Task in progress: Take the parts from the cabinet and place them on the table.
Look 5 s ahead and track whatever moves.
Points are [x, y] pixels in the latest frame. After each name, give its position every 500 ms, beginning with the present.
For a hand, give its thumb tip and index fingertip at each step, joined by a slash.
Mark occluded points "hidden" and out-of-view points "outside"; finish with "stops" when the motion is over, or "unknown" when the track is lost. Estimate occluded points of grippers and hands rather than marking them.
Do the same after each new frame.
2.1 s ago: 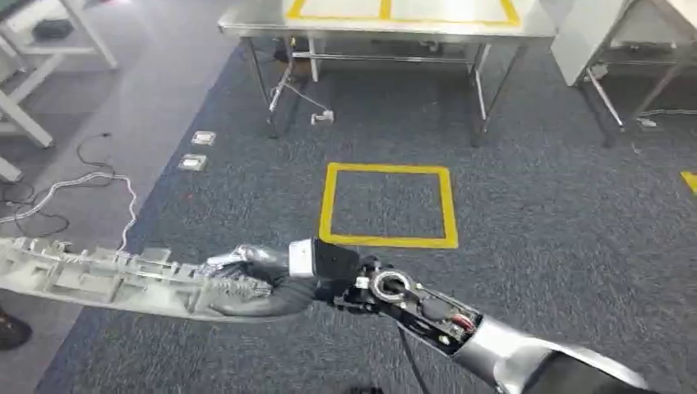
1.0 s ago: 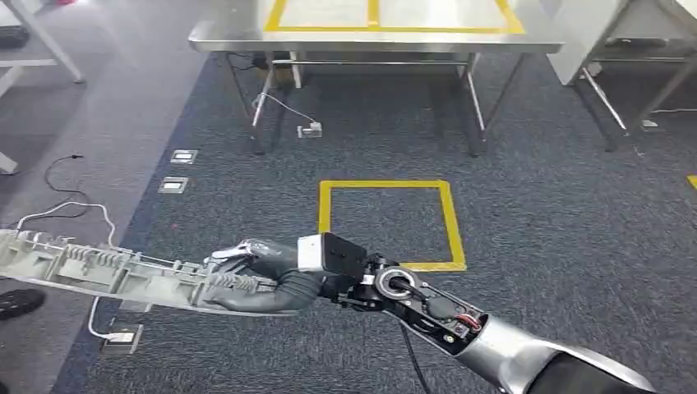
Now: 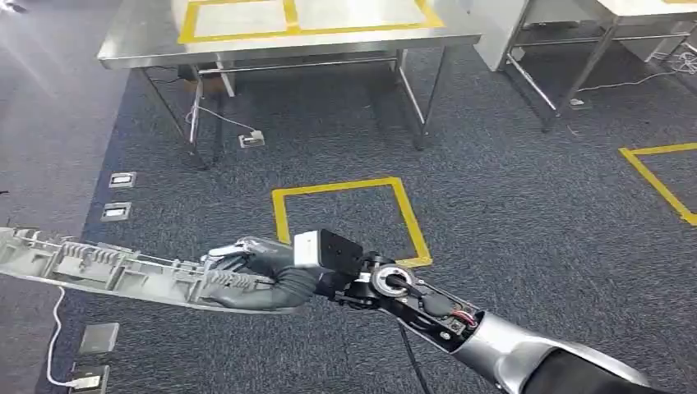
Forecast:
grey plastic hubcap: [131, 276] [124, 277] [145, 271] [138, 273] [135, 272] [133, 273] [132, 265] [134, 245] [137, 225] [142, 205] [165, 201]
right robot hand: [205, 296]/[199, 262] [197, 297]/[188, 264] [216, 292]/[207, 261] [213, 292]/[205, 260] [211, 293]/[204, 260] [209, 293]/[202, 261] [212, 288]/[204, 255] [221, 272]/[213, 239] [231, 256]/[223, 223] [233, 246]/[225, 214] [248, 235]/[240, 208]

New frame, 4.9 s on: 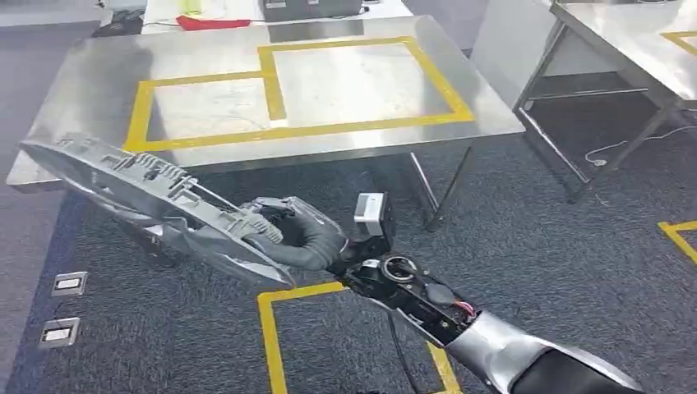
grey plastic hubcap: [159, 207] [187, 176] [227, 146] [254, 121] [282, 97] [322, 79] [335, 90] [347, 102] [353, 129] [358, 156] [359, 164]
right robot hand: [247, 238]/[239, 211] [249, 223]/[245, 194] [271, 191]/[274, 166] [287, 165]/[295, 142] [299, 142]/[313, 120] [314, 126]/[331, 105] [316, 127]/[327, 106] [319, 128]/[323, 106] [313, 156]/[312, 135] [307, 182]/[304, 159] [299, 181]/[292, 141]

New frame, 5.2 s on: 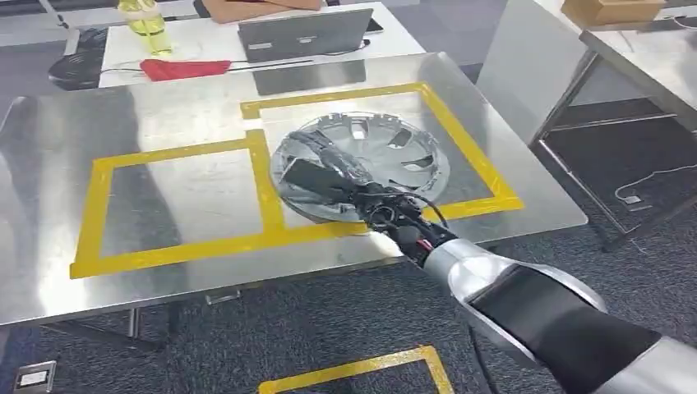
grey plastic hubcap: [359, 167] [359, 167] [359, 167] [348, 173] [309, 181] [262, 189] [215, 196] [170, 199] [128, 198] [83, 206] [33, 227]
right robot hand: [296, 181]/[288, 134] [354, 178]/[267, 120] [348, 213]/[212, 172] [376, 214]/[241, 169] [386, 214]/[254, 167] [384, 213]/[251, 167] [381, 213]/[247, 167] [382, 212]/[246, 166] stops

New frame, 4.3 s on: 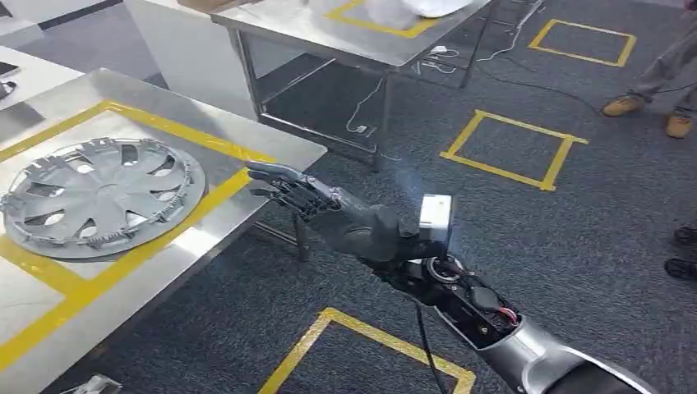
grey plastic hubcap: [102, 198] [53, 219] [3, 239] [0, 263] hidden hidden hidden hidden hidden hidden hidden
right robot hand: [386, 211]/[246, 165] [386, 210]/[249, 165] [387, 209]/[252, 164] [402, 212]/[266, 165] [391, 207]/[261, 163] [465, 194]/[350, 147] [471, 196]/[360, 148] [500, 204]/[394, 151] [494, 216]/[390, 163] [490, 215]/[392, 163] [487, 215]/[408, 169]

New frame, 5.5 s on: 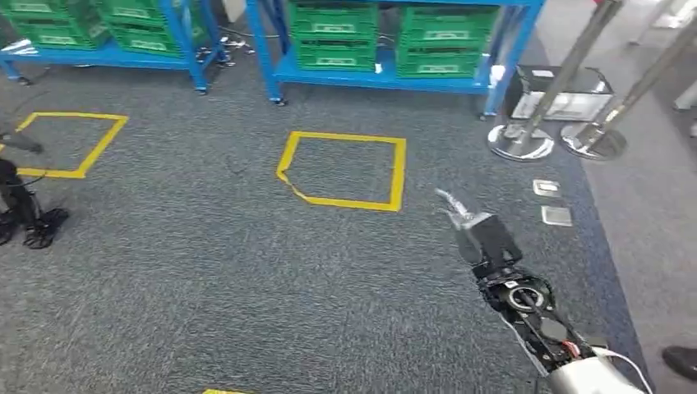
right robot hand: [484, 221]/[437, 190] [488, 295]/[464, 287] outside outside outside outside outside outside outside outside outside

